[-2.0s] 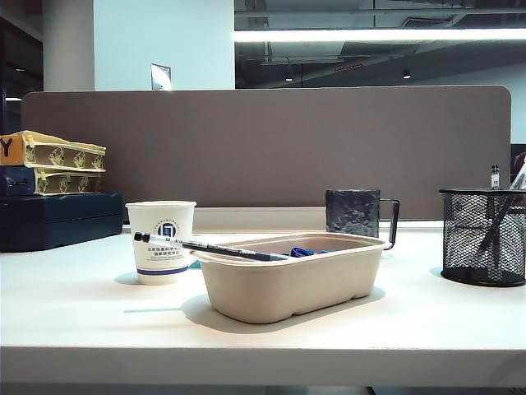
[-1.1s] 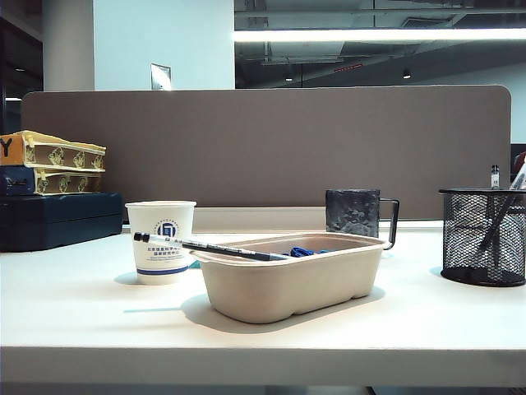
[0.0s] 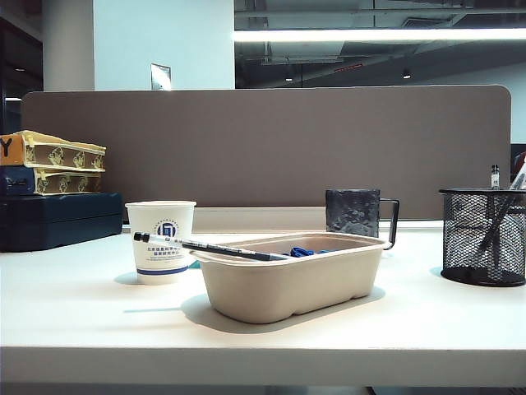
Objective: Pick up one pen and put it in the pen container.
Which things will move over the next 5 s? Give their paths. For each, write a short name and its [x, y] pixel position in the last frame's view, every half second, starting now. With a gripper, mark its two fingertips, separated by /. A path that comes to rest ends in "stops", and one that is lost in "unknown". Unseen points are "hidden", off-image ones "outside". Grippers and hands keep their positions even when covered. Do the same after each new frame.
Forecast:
robot's left gripper: outside [46, 13]/[50, 5] [69, 69]/[71, 61] [85, 126]/[87, 126] [103, 167]/[102, 171] [106, 178]/[103, 188] [132, 195]/[127, 206] [144, 219]/[139, 231] [149, 232]/[146, 245] [155, 241]/[151, 254] [164, 258]/[161, 270]
robot's right gripper: outside outside [420, 6]/[424, 13] [402, 60]/[407, 69] [386, 32]/[392, 41] [376, 43]/[383, 55] [378, 49]/[386, 60] [380, 53]/[387, 64] [381, 56]/[388, 67] stops

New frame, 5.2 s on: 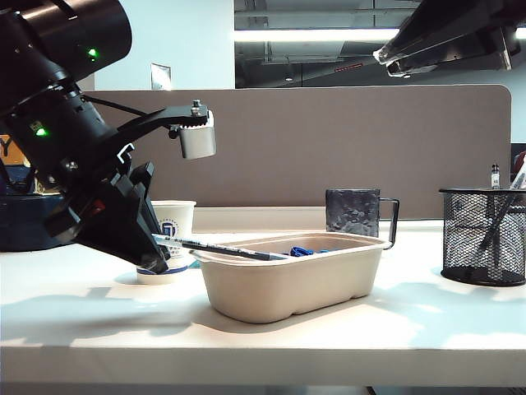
black and clear pen: [212, 248] [223, 246] [229, 230] [255, 154] [286, 51] hidden hidden hidden hidden hidden [390, 8]
robot's left gripper: [162, 259]/[160, 269] [166, 256]/[166, 257] [163, 249]/[163, 251] [205, 154]/[205, 156] [236, 52]/[237, 54] [283, 11]/[284, 12] outside/[293, 0] outside outside [277, 23]/[287, 29] [238, 40]/[249, 49]
robot's right gripper: [383, 60]/[390, 71] [383, 62]/[391, 72] [383, 62]/[391, 72] [390, 62]/[399, 72] outside outside/[396, 6] outside outside outside outside outside

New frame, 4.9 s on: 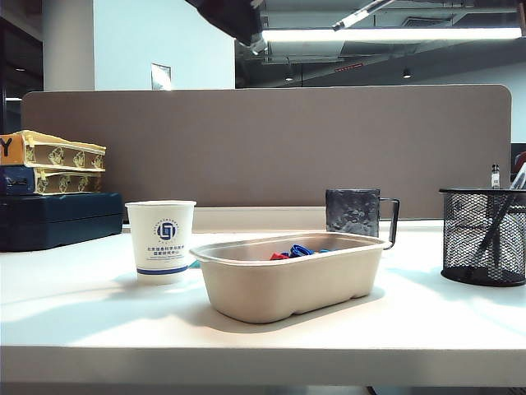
black and clear pen: [381, 2] [417, 28] [452, 50] [484, 80] [493, 110] [494, 142] [494, 177] [487, 209] [476, 208] [489, 214] [489, 214]
robot's left gripper: [244, 33]/[254, 42] [183, 81]/[195, 86] [152, 70]/[164, 72] [146, 49]/[156, 50] [122, 55]/[133, 56] [99, 70]/[111, 71] [102, 71]/[113, 72] [102, 71]/[113, 71] [102, 71]/[113, 71] [93, 62]/[104, 62] [54, 71]/[65, 71]
robot's right gripper: outside outside outside/[477, 3] [498, 32]/[502, 34] [506, 60]/[510, 62] [492, 85]/[495, 86] [491, 121]/[495, 122] [481, 159]/[488, 161] [476, 140]/[490, 144] [480, 83]/[494, 87] [493, 57]/[506, 62]

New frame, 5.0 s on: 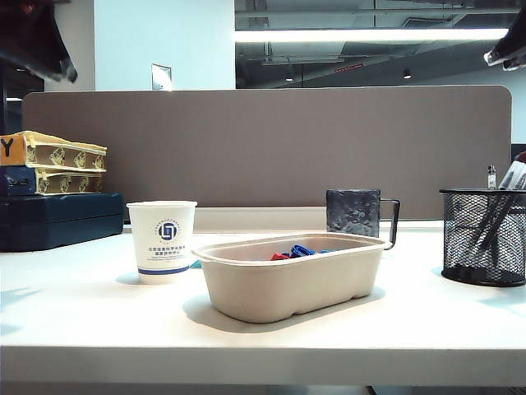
robot's left gripper: [56, 77]/[68, 77] [37, 57]/[49, 57] [6, 72]/[18, 71] outside/[2, 44] outside outside outside outside outside outside outside
robot's right gripper: [492, 61]/[505, 66] [501, 23]/[514, 28] outside outside outside outside outside outside outside outside outside

